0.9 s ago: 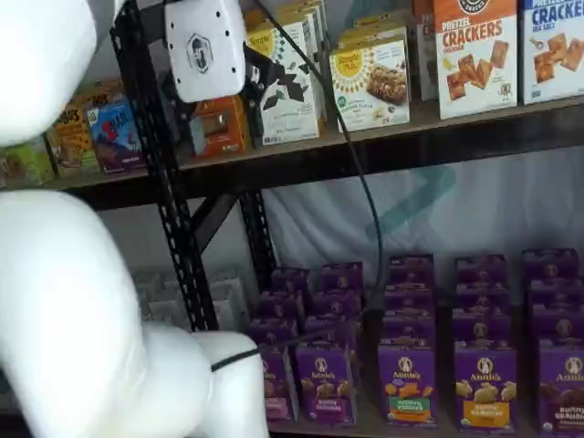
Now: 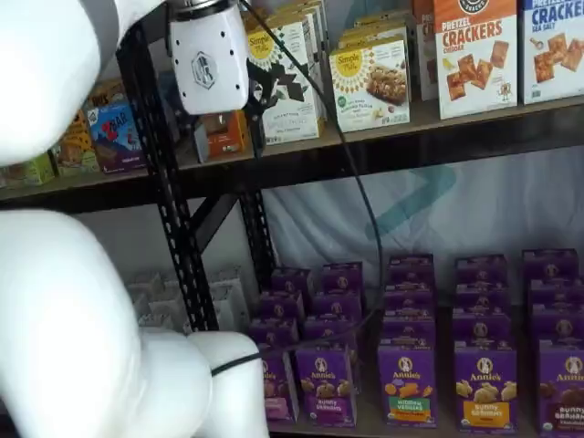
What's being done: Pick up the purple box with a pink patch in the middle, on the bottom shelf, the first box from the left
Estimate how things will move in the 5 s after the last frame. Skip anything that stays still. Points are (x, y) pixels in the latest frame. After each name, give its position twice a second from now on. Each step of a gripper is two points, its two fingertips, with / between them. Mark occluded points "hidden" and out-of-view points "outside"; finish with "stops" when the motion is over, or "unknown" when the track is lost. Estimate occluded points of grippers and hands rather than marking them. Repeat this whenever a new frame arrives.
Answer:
gripper: (204, 153)/(256, 149) (213, 193)/(262, 189) (225, 231)/(271, 229) (231, 261)/(274, 260) (235, 282)/(275, 282) (234, 305)/(274, 305) (231, 323)/(270, 324) (236, 335)/(273, 335) (240, 345)/(275, 344) (239, 355)/(274, 356) (243, 358)/(276, 357)

